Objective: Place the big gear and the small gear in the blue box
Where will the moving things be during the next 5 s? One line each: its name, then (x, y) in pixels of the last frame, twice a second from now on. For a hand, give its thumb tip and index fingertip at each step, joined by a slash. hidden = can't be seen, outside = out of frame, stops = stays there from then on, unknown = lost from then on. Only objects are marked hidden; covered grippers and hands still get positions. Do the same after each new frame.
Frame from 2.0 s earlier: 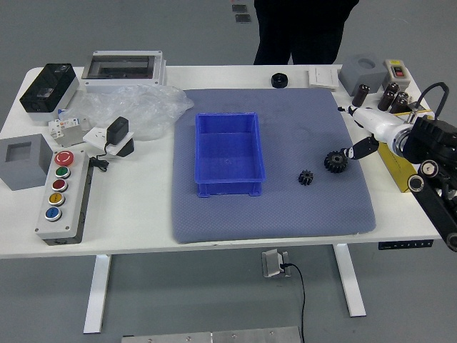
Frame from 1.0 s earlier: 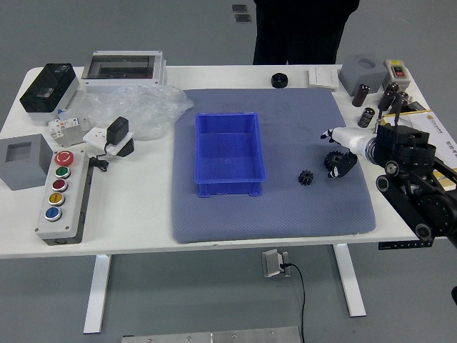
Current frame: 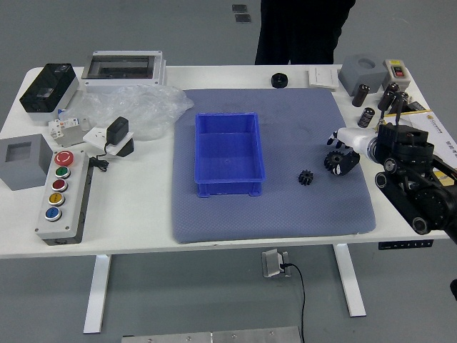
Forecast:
big black gear: (336, 161) (336, 161) (336, 162) (337, 162) (338, 151) (325, 129) (278, 113) (240, 124) (229, 142) (216, 158) (216, 159)
white and black robot hand: (334, 172)/(327, 144) (334, 173)/(329, 149) (333, 174)/(330, 152) (333, 171)/(331, 153) (333, 160)/(333, 142) (322, 140)/(320, 119) (278, 127)/(272, 103) (239, 137)/(233, 114) (230, 147)/(226, 119) (237, 148)/(236, 102) (282, 151)/(286, 110)

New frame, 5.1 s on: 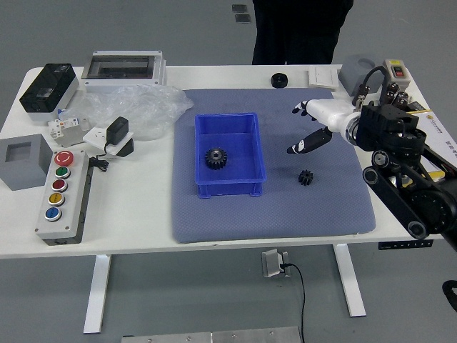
small black gear: (306, 177) (306, 177) (306, 177) (306, 177) (306, 177) (305, 179) (306, 179) (306, 179) (306, 177) (308, 164) (300, 129)
white and black robot hand: (288, 151)/(293, 111) (295, 174)/(298, 144) (303, 186)/(304, 164) (303, 186)/(303, 166) (303, 187)/(301, 169) (301, 188)/(300, 172) (303, 188)/(300, 172) (303, 188)/(301, 172) (304, 185)/(302, 170) (307, 173)/(305, 156) (300, 139)/(296, 120)

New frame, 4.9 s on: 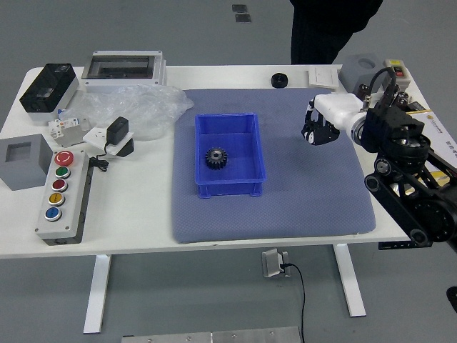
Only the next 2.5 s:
small black gear: (309, 131) (264, 121) (247, 124) (228, 163) (220, 170) (220, 170)
white and black robot hand: (309, 141)/(306, 122) (264, 133)/(258, 112) (246, 135)/(241, 115) (242, 124)/(242, 85) (271, 99)/(278, 56) (341, 60)/(344, 39)

